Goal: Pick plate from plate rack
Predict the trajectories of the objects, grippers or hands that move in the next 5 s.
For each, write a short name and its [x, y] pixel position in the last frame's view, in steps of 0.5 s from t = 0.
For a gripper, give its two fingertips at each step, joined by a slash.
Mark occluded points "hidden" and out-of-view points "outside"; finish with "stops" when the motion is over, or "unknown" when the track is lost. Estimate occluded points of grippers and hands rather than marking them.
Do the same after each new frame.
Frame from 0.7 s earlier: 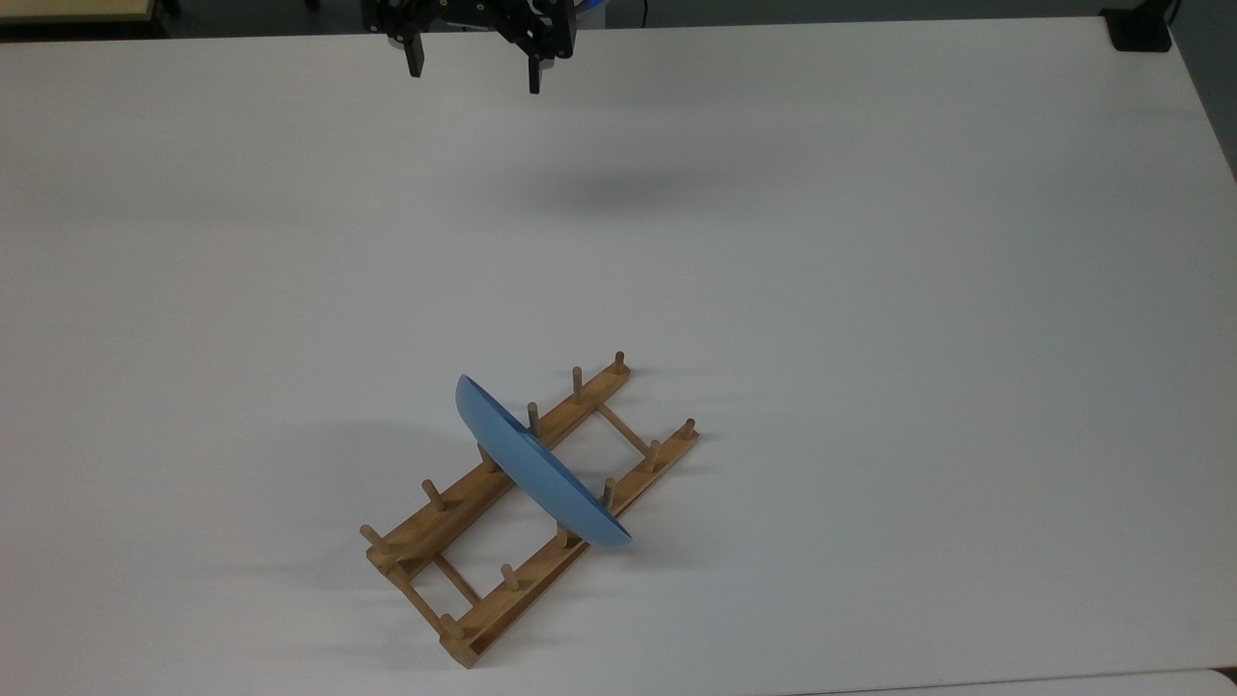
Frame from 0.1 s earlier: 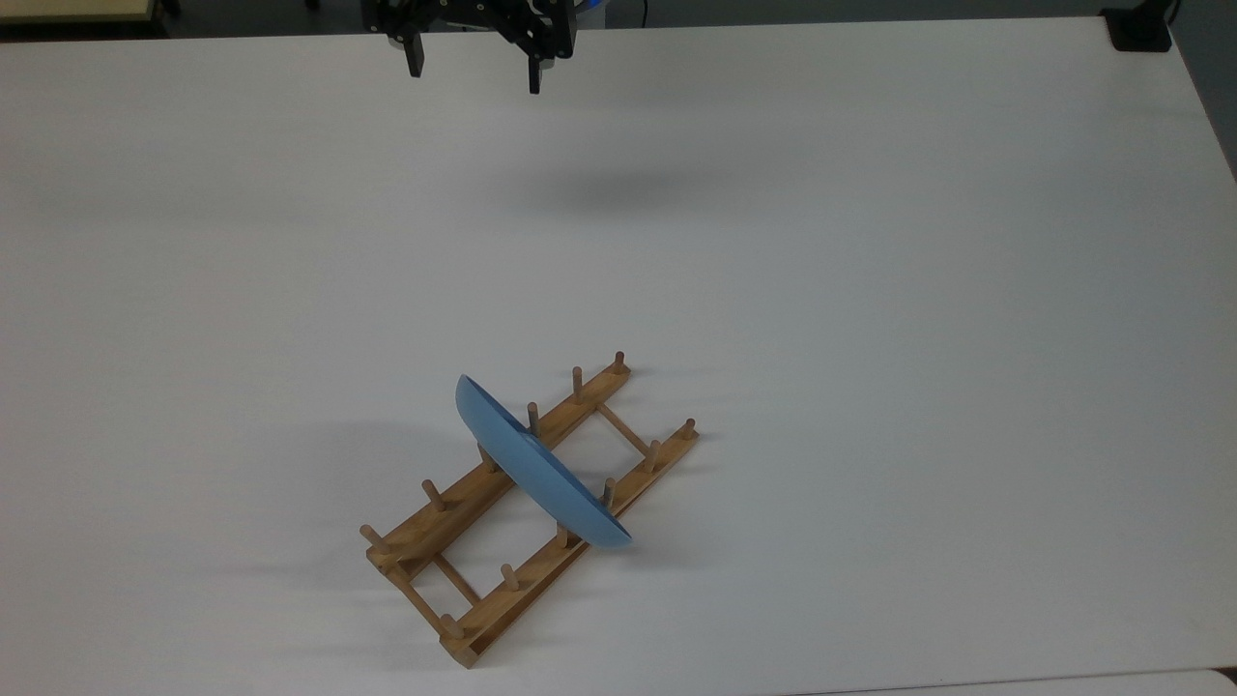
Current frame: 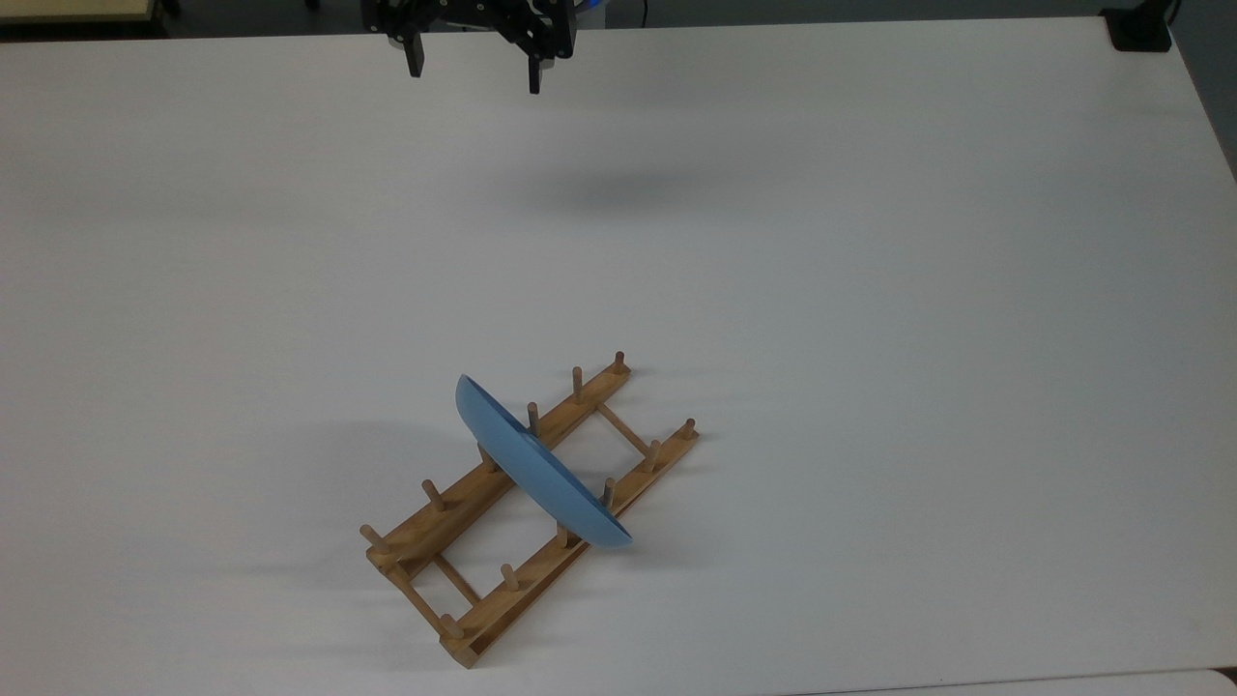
gripper: [423, 74]/[530, 88] [423, 74]/[530, 88] [420, 85]/[528, 98] [405, 120]/[513, 135] [367, 146]/[477, 164] [343, 214]/[454, 234] [411, 301]/[506, 312] [449, 367]/[514, 373] [454, 386]/[497, 390] [446, 391]/[460, 393] [434, 391]/[443, 392]

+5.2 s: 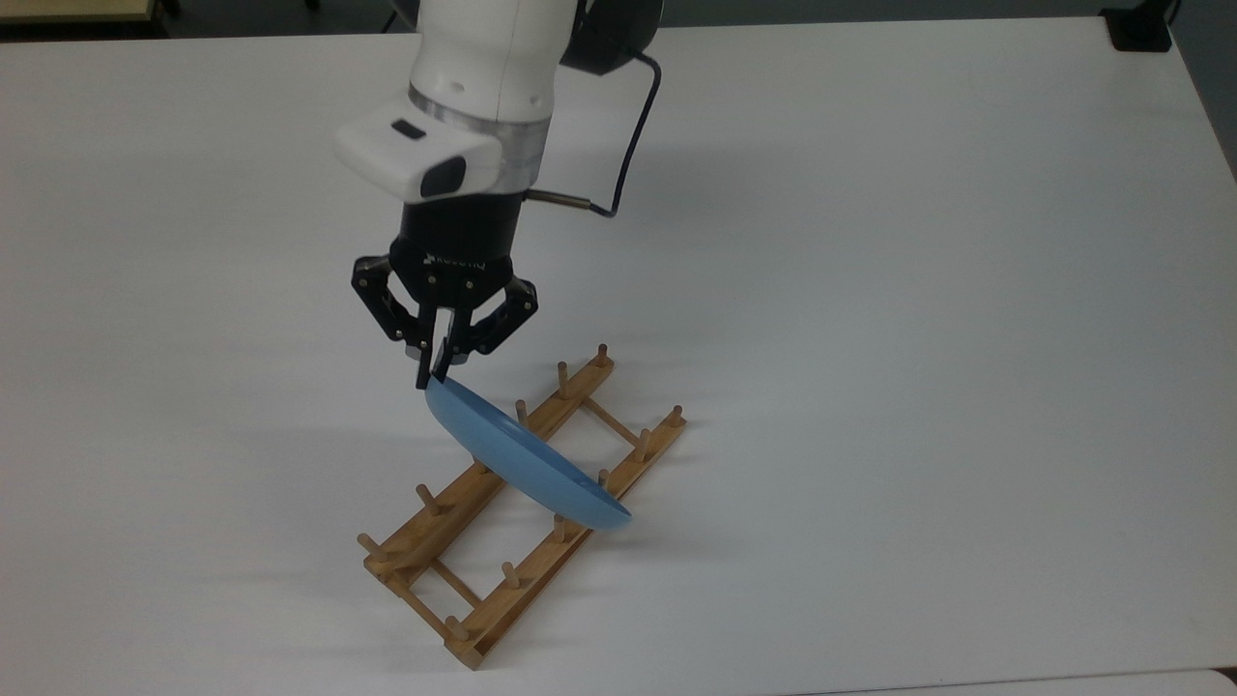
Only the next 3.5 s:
blue plate: [526, 452] [524, 398] [568, 316] [606, 228] [626, 176] [617, 203] stops
gripper: [425, 384]/[434, 385] [401, 340]/[408, 341] [450, 283]/[456, 283] [508, 224]/[512, 222] [557, 220]/[561, 217] [557, 262]/[561, 258] [521, 259]/[586, 227] [433, 108]/[540, 106]

